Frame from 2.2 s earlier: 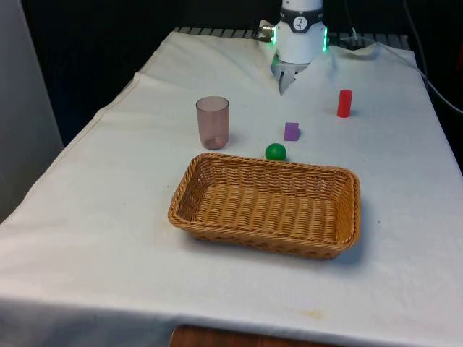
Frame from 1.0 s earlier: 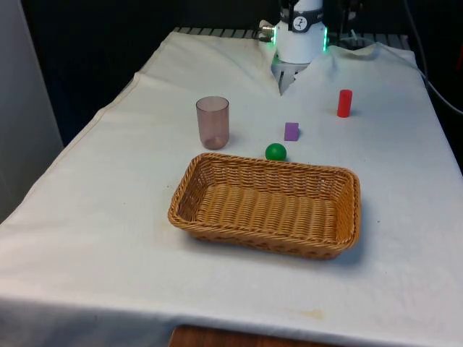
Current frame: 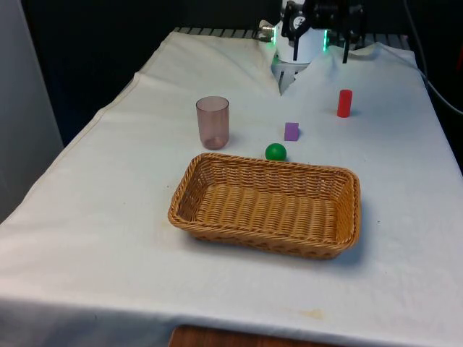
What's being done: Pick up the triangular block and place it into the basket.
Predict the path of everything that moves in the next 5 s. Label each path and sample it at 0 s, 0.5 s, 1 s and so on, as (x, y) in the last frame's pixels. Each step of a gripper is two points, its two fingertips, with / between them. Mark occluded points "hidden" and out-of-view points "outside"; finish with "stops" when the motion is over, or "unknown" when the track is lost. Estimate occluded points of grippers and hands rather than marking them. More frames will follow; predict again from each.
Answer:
purple triangular block: (292, 132) (292, 132) (292, 132) (292, 132) (292, 132) (292, 132) (292, 132) (291, 131) (288, 131) (286, 125) (286, 115)
black two-finger gripper: (295, 60)/(344, 62) (290, 73)/(337, 76) (285, 86)/(330, 90) (279, 98)/(323, 104) (273, 110)/(315, 116) (272, 117)/(314, 123) (269, 122)/(310, 128) (269, 124)/(307, 130) (276, 131)/(299, 134) (278, 128)/(295, 130) (277, 118)/(294, 120)

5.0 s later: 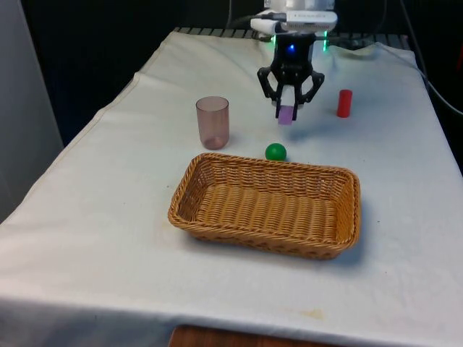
purple triangular block: (286, 115) (279, 108) (271, 99) (265, 97) (258, 110) (252, 137) (251, 168) (248, 195) (243, 204) (238, 212) (238, 212)
black two-finger gripper: (277, 118)/(294, 120) (270, 111)/(288, 113) (262, 103)/(281, 106) (254, 101)/(275, 105) (247, 114)/(269, 118) (241, 140)/(263, 145) (240, 170)/(261, 176) (237, 195)/(262, 202) (230, 197)/(271, 208) (225, 194)/(279, 209) (226, 179)/(282, 193)

